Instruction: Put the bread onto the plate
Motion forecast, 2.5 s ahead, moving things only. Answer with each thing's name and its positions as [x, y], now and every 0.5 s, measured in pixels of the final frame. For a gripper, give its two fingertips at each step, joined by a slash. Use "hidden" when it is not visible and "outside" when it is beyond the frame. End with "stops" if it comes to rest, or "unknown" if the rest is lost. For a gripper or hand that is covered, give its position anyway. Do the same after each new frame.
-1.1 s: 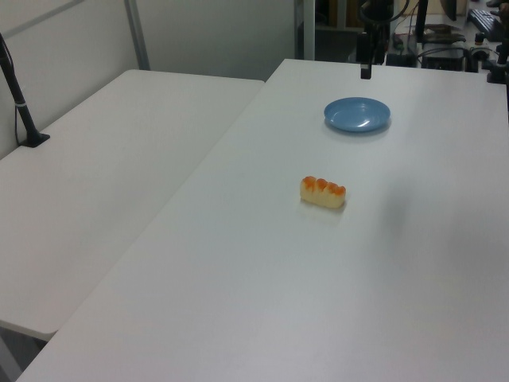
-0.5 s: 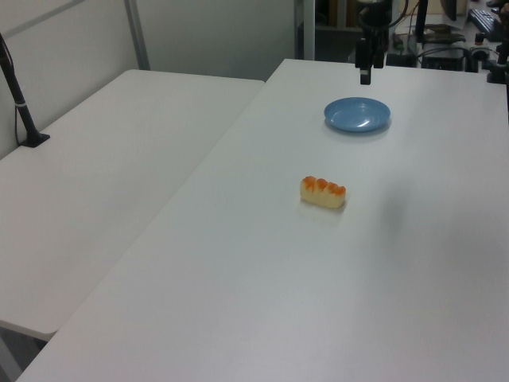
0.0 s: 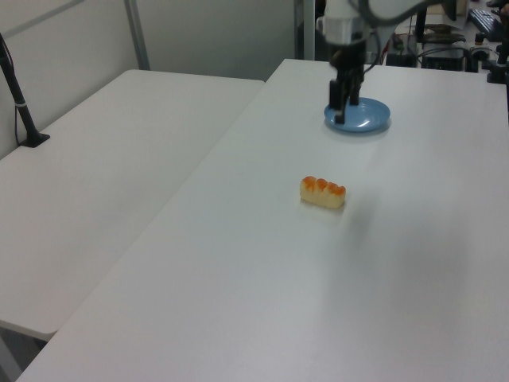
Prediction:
toy bread roll: [323, 193] [323, 193] [322, 188] [321, 154] [340, 112] [347, 109]
gripper: [354, 107]/[341, 124] [326, 168]/[312, 188] [326, 188]/[317, 204] [318, 148]/[310, 158] [346, 100]/[337, 109] [352, 108]/[340, 118]

